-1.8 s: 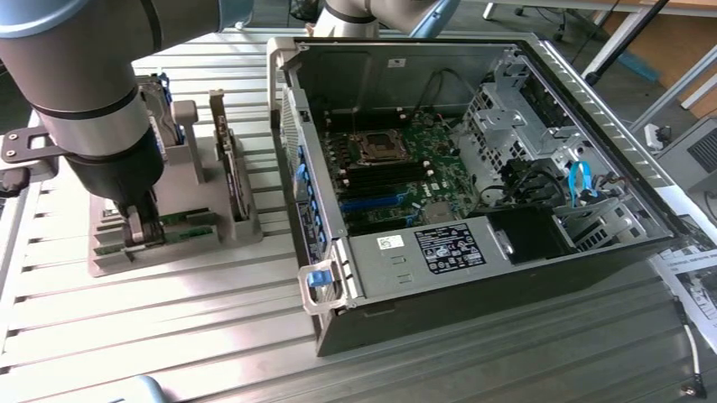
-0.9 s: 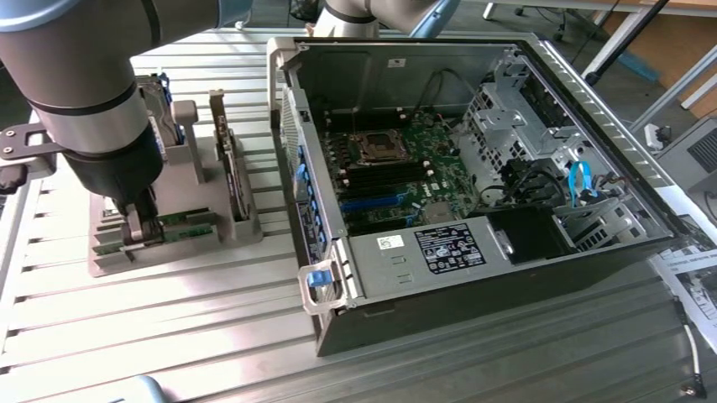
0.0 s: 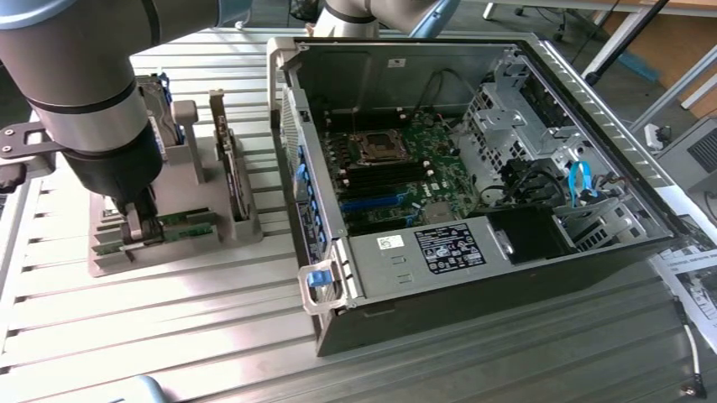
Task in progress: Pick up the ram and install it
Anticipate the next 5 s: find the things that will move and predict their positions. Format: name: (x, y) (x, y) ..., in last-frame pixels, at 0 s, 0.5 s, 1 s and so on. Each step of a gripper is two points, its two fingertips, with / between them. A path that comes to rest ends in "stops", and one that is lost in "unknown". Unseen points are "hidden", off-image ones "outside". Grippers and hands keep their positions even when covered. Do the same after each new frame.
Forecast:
green RAM stick: (154, 241) (154, 241) (153, 239) (152, 238) (151, 236) (151, 234) (150, 233) (150, 231) (149, 229) (148, 225) (146, 222)
gripper: (136, 250)/(135, 252) (135, 250)/(135, 252) (135, 249)/(134, 251) (134, 247)/(133, 249) (133, 246)/(132, 248) (132, 244)/(131, 246) (130, 242)/(130, 244) (129, 240)/(128, 242) (128, 239)/(128, 241) (129, 235)/(128, 237) (129, 231)/(129, 233)

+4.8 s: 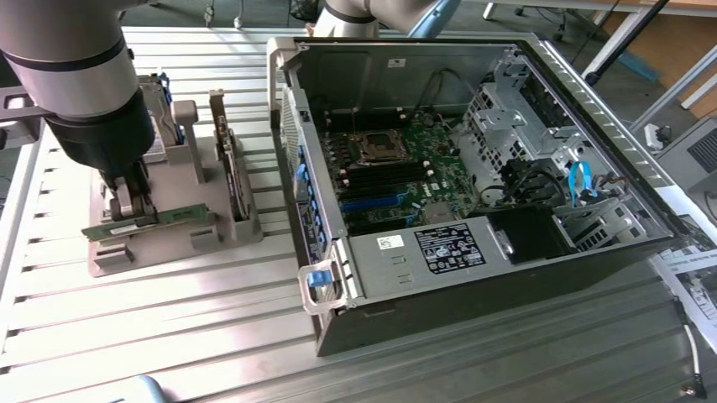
green RAM stick: (147, 223) (145, 220) (144, 218) (142, 215) (140, 213) (139, 211) (137, 209) (136, 207) (134, 205) stops
gripper: (129, 232)/(129, 234) (129, 230)/(128, 232) (127, 228)/(127, 230) (126, 225)/(125, 226) (123, 221)/(123, 223) (122, 219)/(121, 221) (121, 217)/(120, 219) (120, 215)/(119, 217) (118, 212)/(117, 214) stops

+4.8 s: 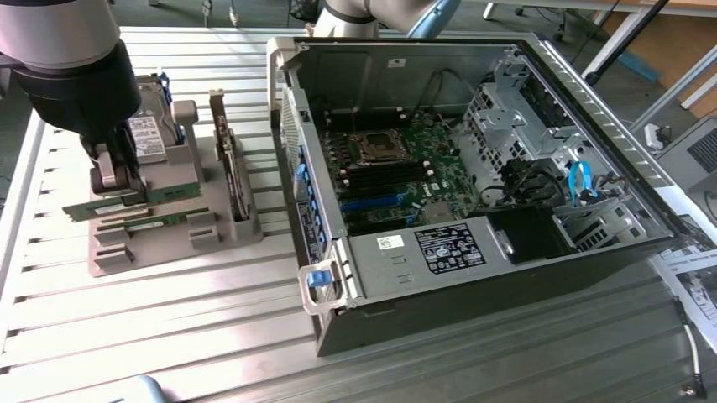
green RAM stick: (132, 203) (131, 200) (129, 197) (128, 195) (126, 191) (124, 189) (122, 186) (121, 183) (120, 181) stops
gripper: (116, 209)/(115, 211) (116, 209)/(115, 210) (114, 206)/(114, 208) (111, 202)/(111, 203) (109, 198)/(108, 200) (108, 195)/(107, 197) (106, 192)/(105, 194) (104, 190)/(103, 192) (103, 188)/(102, 189) stops

